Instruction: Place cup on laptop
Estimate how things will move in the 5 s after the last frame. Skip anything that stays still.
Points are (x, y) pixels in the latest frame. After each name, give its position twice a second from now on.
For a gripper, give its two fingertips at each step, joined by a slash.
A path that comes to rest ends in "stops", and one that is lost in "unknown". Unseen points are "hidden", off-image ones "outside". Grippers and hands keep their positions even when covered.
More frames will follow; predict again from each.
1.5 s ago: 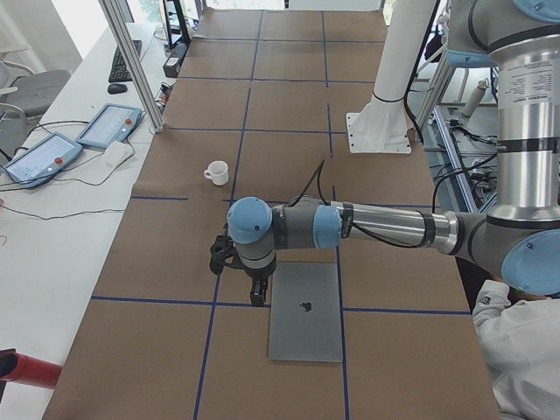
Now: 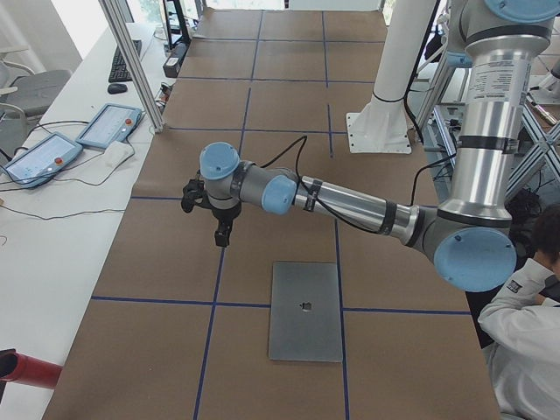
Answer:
white cup: hidden hidden hidden (218, 173) (220, 173) (222, 174) (223, 173) (229, 175) (248, 188) (279, 227) (300, 265)
black robot gripper: (221, 246)/(223, 241) (216, 219)/(218, 215) (212, 192)/(213, 189) (208, 178)/(209, 175) (209, 181)/(210, 177) (211, 183)/(212, 180) (211, 180)/(212, 177) (216, 181)/(217, 178) (234, 193)/(235, 190) (263, 233)/(264, 231) (284, 273)/(284, 270)

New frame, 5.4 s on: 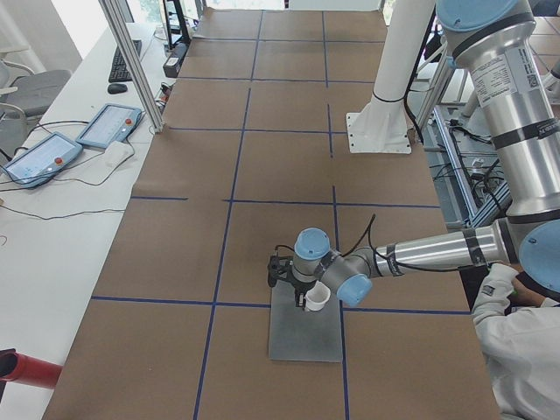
black robot gripper: (300, 307)/(300, 304) (299, 309)/(299, 306) (299, 311)/(299, 307) (299, 313)/(299, 308) (296, 318)/(297, 312) (283, 318)/(284, 311) (261, 311)/(263, 305) (240, 305)/(242, 298) (237, 306)/(238, 300) (239, 310)/(241, 304) (240, 312)/(242, 306)

